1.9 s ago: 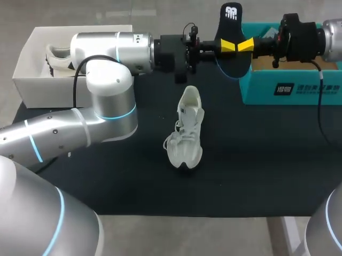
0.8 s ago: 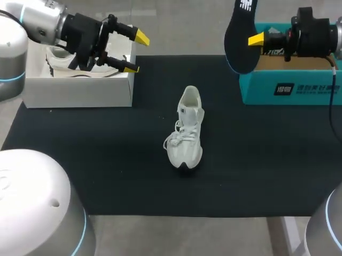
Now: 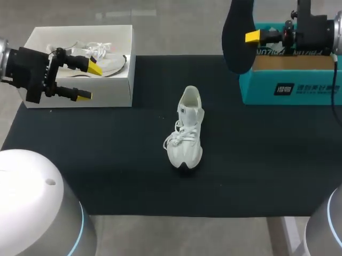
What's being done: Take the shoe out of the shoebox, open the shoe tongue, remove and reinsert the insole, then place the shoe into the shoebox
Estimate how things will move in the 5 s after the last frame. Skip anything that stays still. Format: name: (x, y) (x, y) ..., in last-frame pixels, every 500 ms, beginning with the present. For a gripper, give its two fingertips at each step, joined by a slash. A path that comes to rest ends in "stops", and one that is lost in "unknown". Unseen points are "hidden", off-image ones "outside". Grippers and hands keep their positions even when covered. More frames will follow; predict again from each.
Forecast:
black insole: (240, 28) (235, 26) (235, 26) (235, 26) (235, 26) (228, 28) (218, 33) (209, 38) (200, 43) (196, 53) (192, 64)
robot's left gripper: (101, 74)/(92, 95) (110, 66)/(101, 90) (121, 69)/(113, 94) stops
robot's right gripper: (245, 39)/(245, 40) (240, 37)/(240, 38) (240, 37)/(240, 38) (239, 37)/(240, 38) (239, 37)/(240, 38) (236, 37)/(236, 37) (216, 46)/(216, 47) (211, 47)/(211, 47) (204, 58)/(204, 58) (199, 72)/(199, 72) (196, 80)/(196, 79)

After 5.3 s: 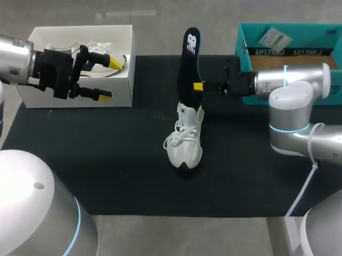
black insole: (190, 71) (191, 80) (190, 87) (193, 87) (193, 86) (193, 90) (192, 95) (191, 98) (189, 100) (188, 102) (190, 104)
robot's right gripper: (194, 87)/(195, 86) (193, 96)/(194, 95) (191, 106)/(192, 106) (195, 101)/(195, 101) (195, 102)/(195, 102) (194, 108)/(194, 108) (195, 114)/(195, 114) (193, 101)/(195, 99) (193, 99)/(193, 99) (191, 110)/(191, 110) (194, 92)/(195, 91)

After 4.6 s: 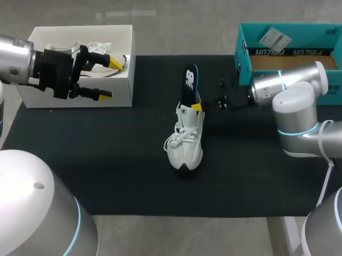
black insole: (188, 103) (190, 105) (186, 113) (186, 115) (186, 118) (187, 121) (187, 122) (186, 126) (188, 127) stops
robot's right gripper: (192, 109)/(192, 109) (194, 91)/(195, 90) (189, 104)/(189, 103) (188, 102)/(190, 101) (189, 100)/(189, 100) (186, 109)/(186, 108) (187, 101)/(188, 99) (185, 107)/(185, 107) (183, 107)/(185, 106) stops

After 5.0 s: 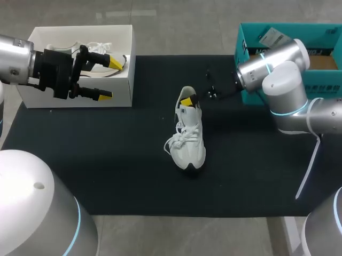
robot's right gripper: (182, 105)/(183, 105) (181, 102)/(184, 98) (181, 96)/(184, 91) (182, 90)/(188, 85) (187, 81)/(189, 81) (189, 79)/(189, 79) (189, 84)/(189, 84) (189, 91)/(189, 91) (186, 92)/(186, 92) (187, 100)/(187, 100) (188, 110)/(188, 110)

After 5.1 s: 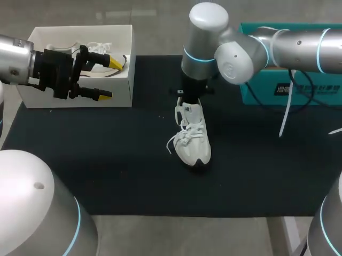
robot's right gripper: (187, 111)/(187, 111) (186, 108)/(186, 108) (187, 112)/(187, 112) (184, 111)/(184, 111) (186, 106)/(186, 106) (190, 105)/(190, 105) (189, 112)/(189, 112) (182, 115)/(196, 113) (177, 117)/(202, 114) (175, 116)/(201, 112) (170, 121)/(197, 118)

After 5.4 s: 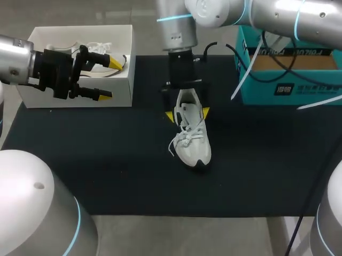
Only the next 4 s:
robot's right gripper: (174, 122)/(202, 120) (182, 128)/(193, 127) (194, 122)/(194, 122) (196, 116)/(196, 116) (195, 117)/(195, 117) (191, 118)/(191, 118) (182, 95)/(183, 95) (173, 90)/(173, 90) (175, 91)/(175, 91)

